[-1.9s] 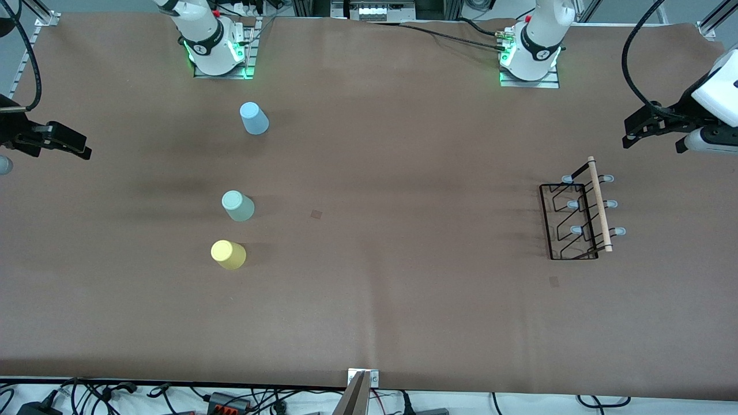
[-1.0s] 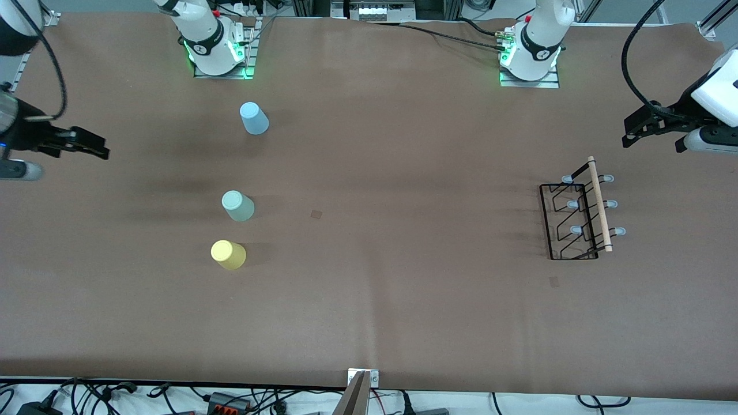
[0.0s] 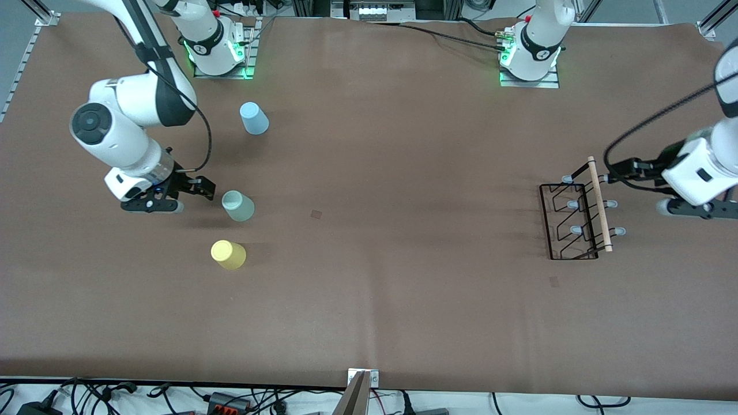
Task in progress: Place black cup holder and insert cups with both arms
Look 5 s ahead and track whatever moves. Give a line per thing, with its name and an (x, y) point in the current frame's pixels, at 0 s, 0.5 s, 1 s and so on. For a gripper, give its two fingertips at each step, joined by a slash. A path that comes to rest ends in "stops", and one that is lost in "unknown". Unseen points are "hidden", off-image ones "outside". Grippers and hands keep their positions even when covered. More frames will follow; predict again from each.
black wire cup holder with wooden handle: (579, 214) (579, 214) (579, 214) (579, 214) (579, 214) (579, 215) (581, 218) (569, 212) (543, 199) (477, 185) (422, 195)
robot's left gripper: (610, 178)/(653, 181) (629, 218)/(671, 218) (598, 218)/(635, 218) (587, 207)/(622, 207) (590, 210)/(612, 210) (589, 209)/(606, 210) (595, 210)/(601, 210) (608, 217)/(614, 217) (566, 194)/(573, 196) (478, 178)/(485, 179) (423, 188)/(429, 189)
robot's right gripper: (176, 197)/(209, 198) (195, 202)/(226, 203) (213, 203)/(243, 204) (218, 204)/(248, 204) (219, 204)/(248, 204) (219, 204)/(249, 204) (219, 204)/(249, 204) (219, 204)/(249, 204) (221, 204)/(247, 205) stops

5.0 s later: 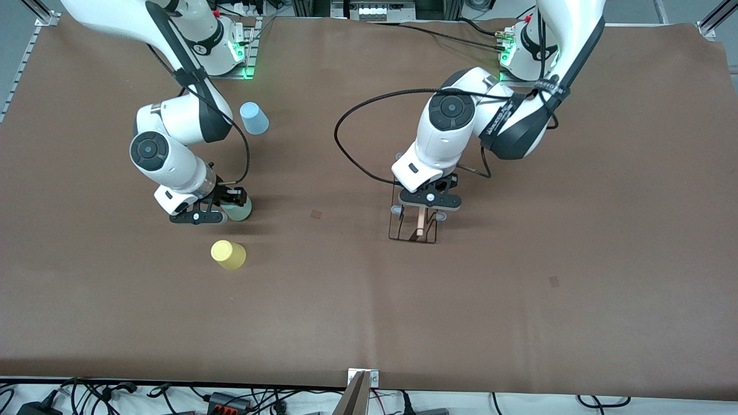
black wire cup holder with wooden handle: (416, 196) (411, 203) (408, 205) (408, 205) (407, 204) (407, 204) (408, 205) (409, 206) stops
pale green cup: (235, 205) (223, 189) (223, 172) (238, 167) (253, 161) (302, 154) (359, 150) (382, 156) (390, 159) stops
robot's left gripper: (421, 190)/(426, 191) (411, 195)/(417, 195) (409, 197)/(415, 198) (404, 197)/(415, 198) (411, 205)/(446, 206) (463, 197)/(504, 204) (529, 211)/(573, 223) (573, 218)/(616, 224) (585, 221)/(630, 227) stops
robot's right gripper: (220, 204)/(240, 204) (204, 187)/(227, 187) (199, 167)/(223, 166) (200, 167)/(225, 166) (215, 162)/(239, 164) (289, 139)/(311, 147) (356, 138)/(376, 150) (377, 143)/(396, 154) (382, 144)/(401, 154) stops

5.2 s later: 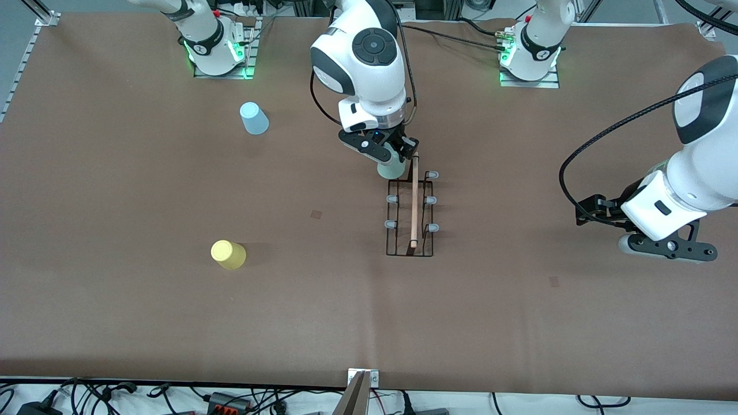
pale green cup: (391, 164) (391, 169) (391, 175) (391, 181) stops
yellow cup: (228, 255) (228, 255) (228, 255) (228, 255) (228, 255) (228, 255) (228, 255) (228, 255) (229, 254) (236, 240) (284, 213)
robot's left gripper: (580, 220)/(625, 227) (580, 220)/(625, 227) (580, 220)/(625, 227) (582, 221)/(627, 227) (585, 221)/(630, 227) (608, 221)/(655, 224) (625, 202)/(670, 200) (618, 168)/(666, 170) (622, 164)/(668, 164) (617, 162)/(662, 163) (615, 156)/(661, 158)
robot's right gripper: (382, 149)/(402, 159) (385, 152)/(405, 162) (380, 151)/(409, 165) (333, 172)/(365, 186) (247, 196)/(281, 203) (182, 231)/(218, 229) (203, 252)/(235, 247) (207, 252)/(239, 247) (214, 254)/(235, 251) (205, 239)/(228, 236) (269, 197)/(293, 202)

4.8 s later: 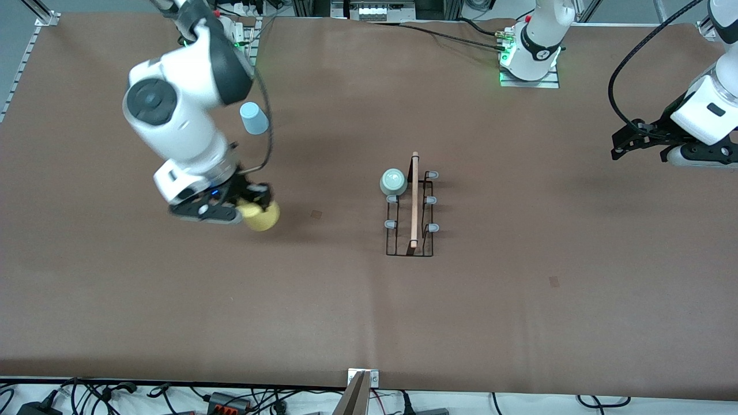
yellow cup: (259, 213) (335, 211) (363, 222) (383, 230) (390, 230) stops
robot's right gripper: (242, 205)/(266, 208) (320, 200)/(342, 210) (358, 221)/(379, 229) (371, 214)/(393, 221) (373, 210)/(394, 218) (351, 210)/(384, 221) (234, 203)/(271, 215) (85, 178)/(128, 184) (36, 151)/(81, 160) (59, 150)/(103, 155) (46, 148)/(92, 153)

